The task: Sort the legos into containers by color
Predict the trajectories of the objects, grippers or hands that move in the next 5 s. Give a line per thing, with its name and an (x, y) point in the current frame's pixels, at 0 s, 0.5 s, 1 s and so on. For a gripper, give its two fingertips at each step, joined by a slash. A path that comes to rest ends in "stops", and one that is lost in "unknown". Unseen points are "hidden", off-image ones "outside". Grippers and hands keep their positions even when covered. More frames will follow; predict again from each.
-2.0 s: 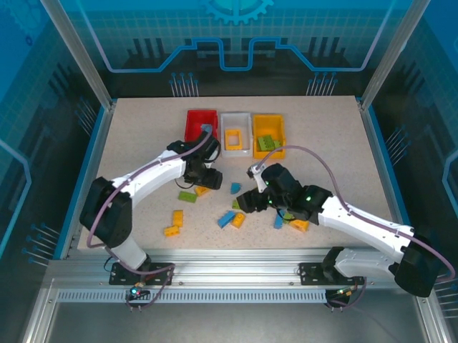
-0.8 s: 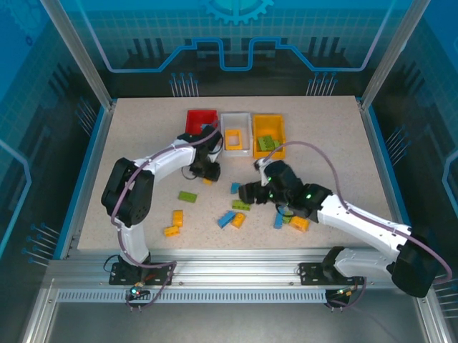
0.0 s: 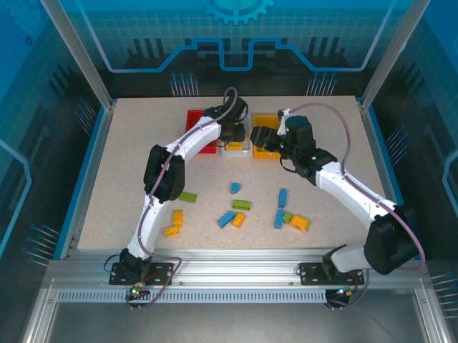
flat green brick: (188, 197) (188, 197) (188, 197) hidden hidden (188, 197) hidden (268, 141) (268, 139) (270, 137) hidden
robot's left gripper: (232, 137)/(238, 137) (231, 134)/(241, 134) (233, 128)/(245, 128) (168, 187)/(179, 181) (143, 197)/(154, 189) (143, 197)/(153, 189) (145, 195)/(155, 187) (201, 179)/(213, 175) (243, 157)/(255, 155) (241, 157)/(253, 155) (226, 179)/(242, 178)
robot's right gripper: (254, 131)/(269, 134) (255, 137)/(270, 140) (260, 170)/(276, 170) (204, 204)/(217, 191) (187, 201)/(196, 186) (185, 201)/(192, 190) (191, 198)/(195, 192) (243, 137)/(250, 134) (262, 127)/(269, 127) (262, 130)/(275, 130) (259, 136)/(277, 134)

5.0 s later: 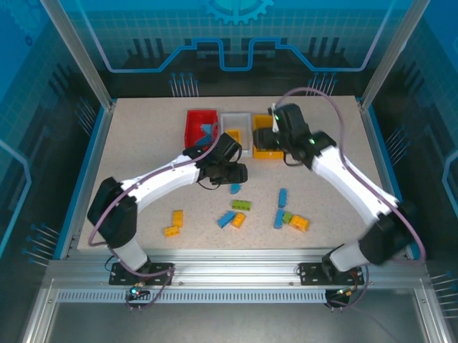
rounded blue brick: (235, 188) (235, 188) (233, 185) hidden hidden (197, 135) hidden (197, 135) stops
large orange brick: (299, 223) (299, 223) (299, 223) (299, 223) (299, 223) (299, 223) (299, 223) (299, 223) (299, 223) (300, 220) (303, 213)
robot's left gripper: (226, 179)/(242, 177) (227, 188)/(243, 188) (230, 185)/(236, 186) (200, 130)/(206, 130) (195, 129)/(201, 129) (194, 129)/(205, 128) (227, 149)/(239, 149) (245, 199)/(257, 203) (250, 193)/(262, 197) (256, 193)/(267, 198) (256, 195)/(267, 198)
robot's right gripper: (259, 135)/(277, 134) (260, 177)/(279, 174) (256, 179)/(273, 176) (230, 161)/(245, 156) (214, 139)/(229, 135) (224, 142)/(241, 139) (284, 192)/(304, 203) (288, 203)/(297, 228) (294, 204)/(296, 228) (298, 210)/(300, 224) (300, 210)/(302, 218)

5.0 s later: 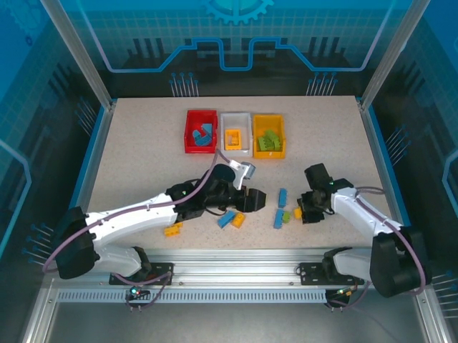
large orange brick: (303, 213) (258, 159) (233, 134) (233, 132) (231, 132) (227, 131) stops
robot's left gripper: (255, 194)/(266, 198) (207, 153)/(220, 149) (204, 147)/(216, 142) (204, 146)/(217, 141) (206, 144)/(218, 140) (207, 145)/(219, 141) (206, 149)/(218, 144) (217, 166)/(231, 164) (216, 212)/(230, 218) (215, 221)/(226, 231) (217, 220)/(226, 228)
robot's right gripper: (300, 209)/(302, 217) (254, 152)/(262, 156) (228, 127)/(235, 128) (230, 128)/(238, 128) (232, 124)/(239, 121) (230, 126)/(240, 117) (228, 118)/(239, 108) (248, 118)/(265, 112) (253, 192)/(270, 190) (254, 214)/(270, 213) (254, 214)/(270, 214)

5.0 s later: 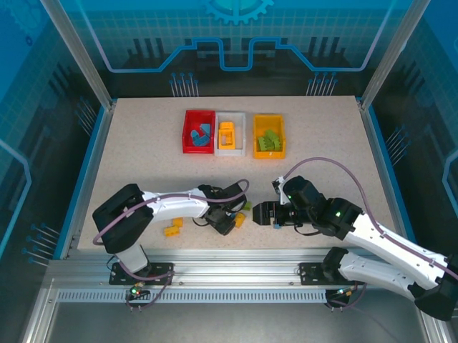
long green brick: (241, 205) (241, 205) (241, 205) (241, 205) (241, 205) hidden hidden hidden (245, 201) (260, 178) (262, 158)
robot's left gripper: (217, 220)/(226, 228) (216, 211)/(221, 214) (197, 142)/(202, 142) (197, 128)/(202, 127) (195, 133)/(204, 132) (196, 121)/(206, 119) (202, 165)/(214, 163) (187, 194)/(197, 189) (192, 197)/(201, 193) (203, 197)/(213, 192) (227, 162)/(238, 158)
robot's right gripper: (254, 214)/(270, 214) (253, 210)/(269, 210) (220, 157)/(238, 154) (223, 129)/(240, 131) (223, 131)/(240, 133) (234, 143)/(251, 143) (233, 201)/(251, 188) (235, 211)/(249, 195) (240, 204)/(245, 199) (260, 164)/(265, 162) (264, 129)/(268, 129)

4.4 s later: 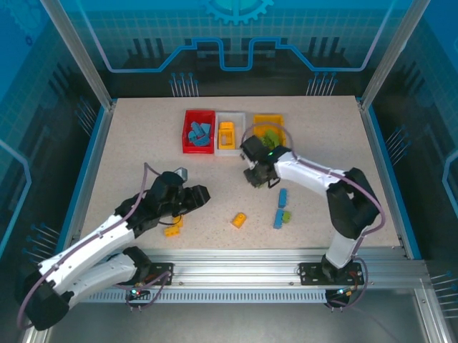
long green brick: (260, 182) (261, 162) (263, 142) (263, 133) (263, 132) (263, 132) (263, 132) hidden hidden hidden (263, 132)
orange brick: (177, 218) (177, 218) (177, 218) (177, 218) (177, 218) (177, 218) (193, 191) hidden hidden (234, 129) (235, 129)
robot's left gripper: (199, 199)/(208, 194) (224, 168)/(234, 164) (227, 154)/(238, 152) (189, 188)/(204, 184) (170, 217)/(186, 212) (172, 223)/(183, 220) (186, 200)/(192, 199) (229, 139)/(235, 138) (230, 127)/(236, 126) (230, 128)/(239, 125) (225, 123)/(233, 119)
robot's right gripper: (254, 178)/(258, 176) (265, 128)/(269, 128) (259, 129)/(269, 131) (249, 132)/(263, 130) (214, 219)/(226, 208) (208, 221)/(219, 211) (218, 195)/(231, 187) (249, 134)/(263, 134) (239, 125)/(252, 127) (238, 127)/(250, 128) (250, 137)/(263, 139)

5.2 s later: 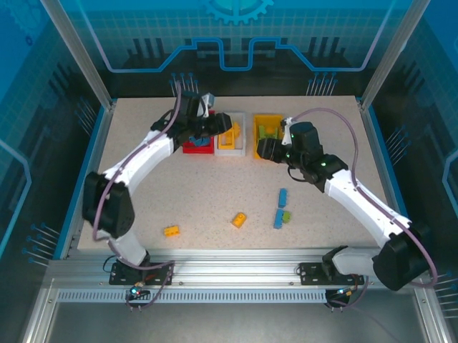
orange brick: (238, 220) (238, 220) hidden hidden hidden hidden hidden (226, 138) stops
robot's left gripper: (222, 127)/(231, 124) (228, 196)/(239, 197) (197, 204)/(209, 202) (189, 204)/(200, 202) (189, 204)/(201, 202) (199, 165)/(212, 161) (204, 147)/(216, 143) (206, 148)/(219, 144) (238, 169)/(251, 168) (275, 194)/(292, 197) (278, 198)/(287, 201)
robot's right gripper: (260, 145)/(274, 146) (283, 206)/(296, 210) (235, 223)/(254, 215) (235, 226)/(249, 214) (237, 218)/(245, 212) (227, 143)/(236, 140) (223, 132)/(232, 129) (219, 132)/(233, 127) (248, 128)/(264, 125) (296, 173)/(317, 176) (298, 177)/(318, 182)

